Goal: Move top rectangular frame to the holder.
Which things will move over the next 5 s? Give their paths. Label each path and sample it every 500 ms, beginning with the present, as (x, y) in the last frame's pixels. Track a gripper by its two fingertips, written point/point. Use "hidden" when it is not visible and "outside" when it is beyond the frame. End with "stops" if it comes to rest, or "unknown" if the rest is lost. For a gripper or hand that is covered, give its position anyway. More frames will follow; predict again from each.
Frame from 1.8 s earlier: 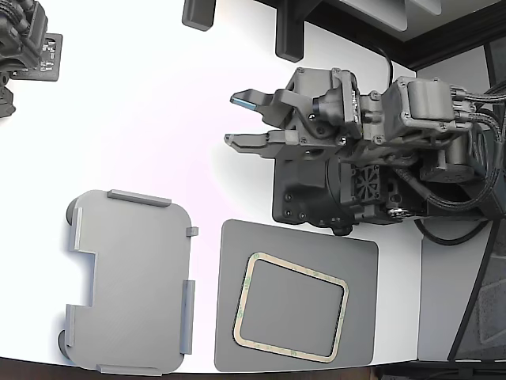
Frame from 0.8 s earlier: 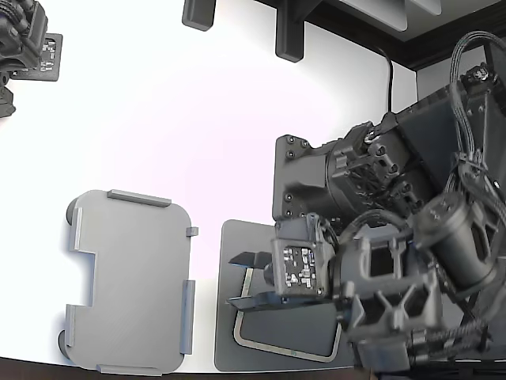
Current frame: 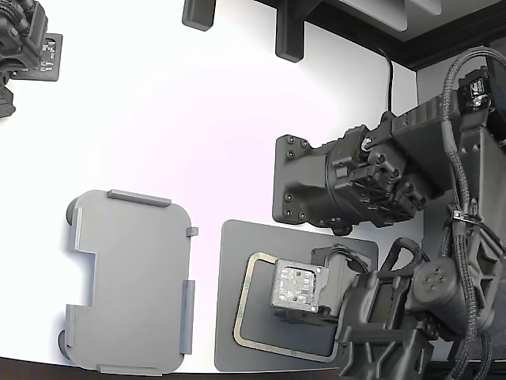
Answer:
tan rectangular frame: (292, 308) (292, 308) (292, 308) (292, 308) (292, 308) (292, 308) (292, 308) (291, 310) (294, 315) (282, 336) (216, 337)
right gripper: (277, 283)/(274, 313) (277, 268)/(273, 294) (276, 257)/(272, 281) (277, 252)/(272, 274) (277, 252)/(272, 273) (277, 254)/(273, 272) (277, 260)/(275, 271) (279, 262)/(277, 270) (281, 266)/(279, 273) (272, 281)/(269, 288) (229, 279)/(226, 287)

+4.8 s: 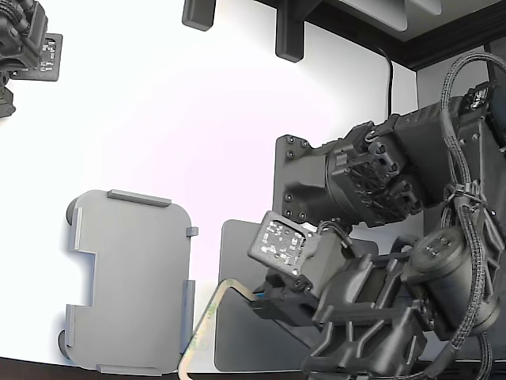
tan rectangular frame: (255, 358) (157, 306) (139, 299) (142, 302) (141, 291) (140, 286) (138, 284) stops
right gripper: (255, 296)/(251, 304) (191, 254)/(188, 260) (183, 254)/(180, 260) (188, 264)/(186, 271) (186, 256)/(184, 262) (185, 250)/(182, 256) (183, 248)/(180, 254) stops

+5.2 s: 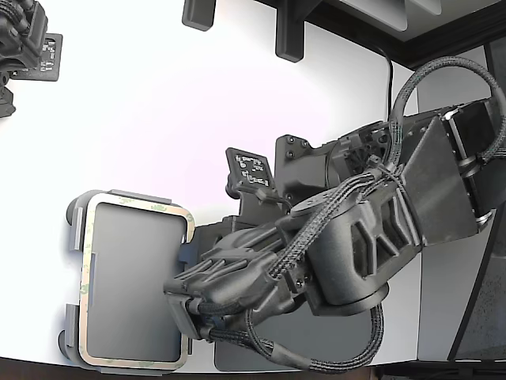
right gripper: (180, 248)/(178, 253) (179, 247)/(176, 253) (179, 246)/(174, 252) (179, 240)/(169, 248) (183, 221)/(170, 227) (196, 139)/(182, 149) (209, 96)/(197, 114) (218, 102)/(208, 128) (227, 108)/(219, 143) (237, 104)/(230, 140) (240, 100)/(232, 135)

